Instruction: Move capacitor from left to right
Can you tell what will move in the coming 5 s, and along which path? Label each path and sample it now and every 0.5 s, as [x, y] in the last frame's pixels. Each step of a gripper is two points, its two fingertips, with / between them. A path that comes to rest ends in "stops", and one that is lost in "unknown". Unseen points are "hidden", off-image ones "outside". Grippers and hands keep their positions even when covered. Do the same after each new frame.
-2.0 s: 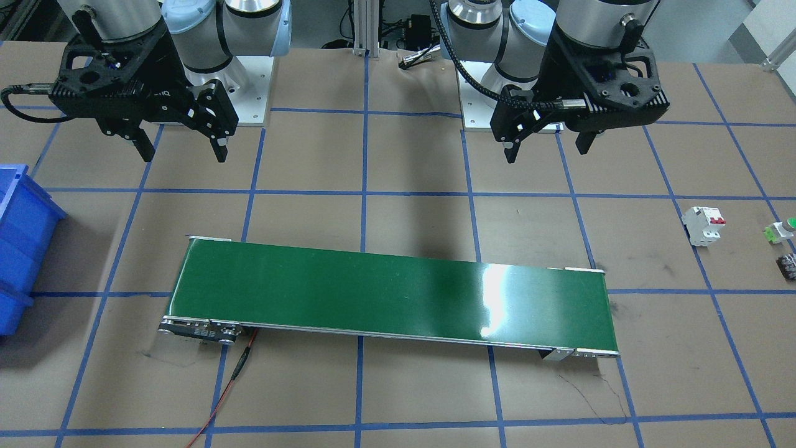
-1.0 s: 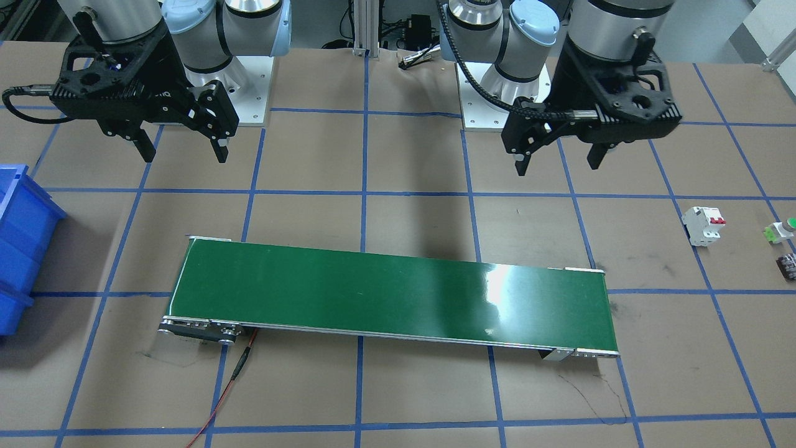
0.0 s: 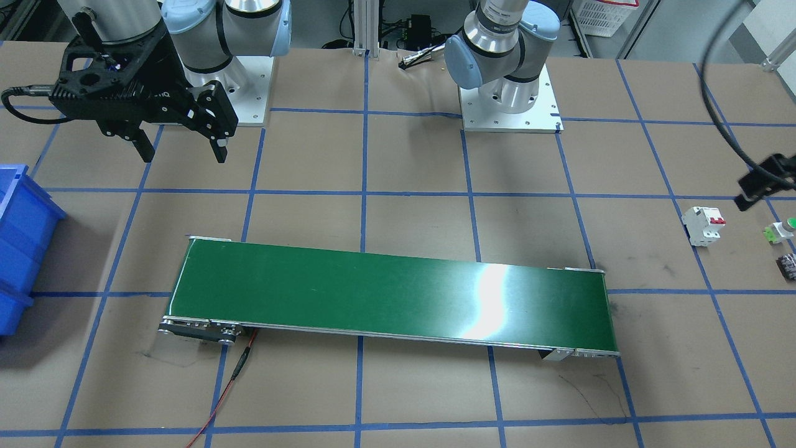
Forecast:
robot's left gripper: outside/[744, 208] outside outside outside/[792, 263] outside/[783, 270] outside/[779, 272] outside/[776, 271] outside/[778, 273] outside/[791, 270] outside [763, 272]/[744, 272]

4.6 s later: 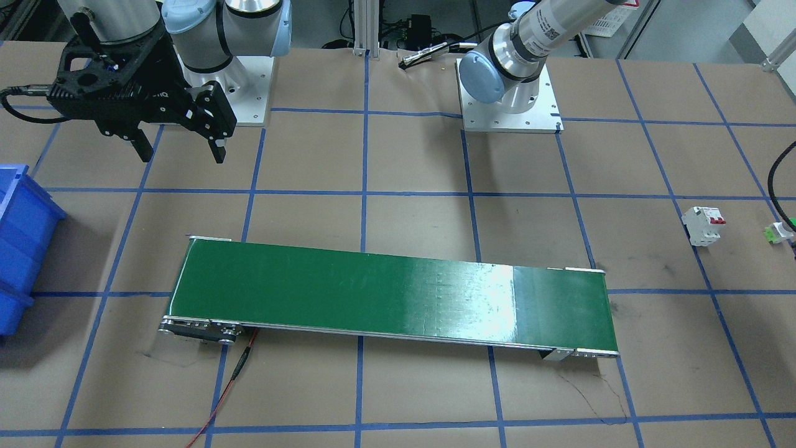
dark cylindrical capacitor: hidden hidden [627, 279] [616, 284] [595, 295] [577, 303] [561, 307] [545, 311] [528, 315] [505, 313] [482, 311]
robot's left gripper: outside [752, 272]/[733, 272] [665, 288]/[645, 287] [628, 301]/[609, 300] [606, 312]/[588, 310] [587, 314]/[570, 312] [579, 333]/[560, 331] [570, 301]/[522, 296] [572, 194]/[520, 195] [556, 151]/[501, 152] [557, 151]/[502, 151]
robot's right gripper: [220, 161]/[153, 160] [220, 161]/[153, 160] [220, 161]/[153, 160] [217, 163]/[150, 161] [226, 189]/[163, 187] [218, 225]/[160, 227] [224, 267]/[170, 271] [241, 288]/[190, 295] [253, 290]/[204, 298] [258, 282]/[210, 291] [259, 284]/[213, 292]

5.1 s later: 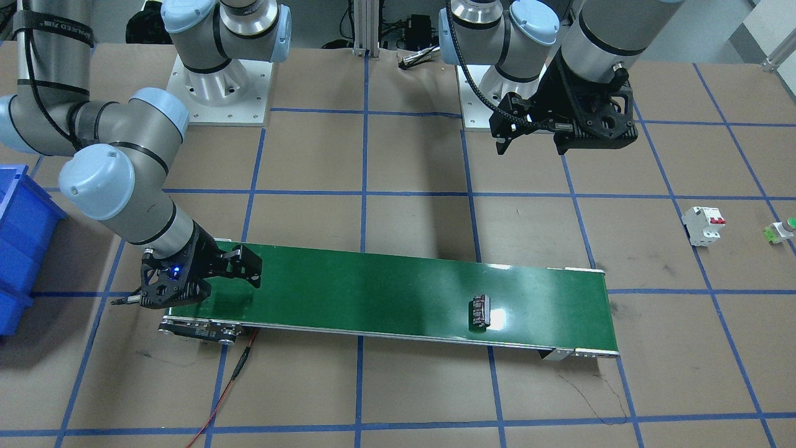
dark cylindrical capacitor: [479, 311] [457, 309] [436, 307] [414, 305] [392, 303] [370, 301] [344, 299] [317, 297] [290, 295] [273, 294] [258, 293]

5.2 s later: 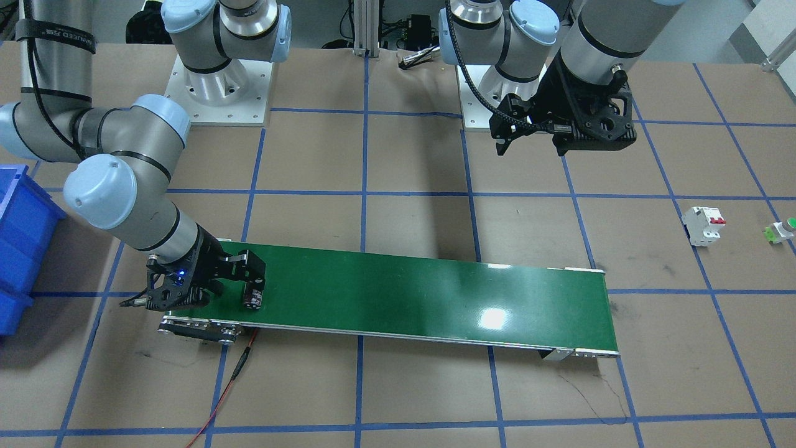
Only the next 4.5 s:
dark cylindrical capacitor: [252, 292] [228, 290] [166, 281] [33, 247] hidden hidden hidden hidden hidden hidden
robot's right gripper: [263, 286]/[225, 291] [246, 289]/[222, 291] [191, 280]/[172, 281] [41, 261]/[18, 264] outside outside outside [20, 216]/outside [157, 185]/[92, 194] [254, 164]/[192, 169]

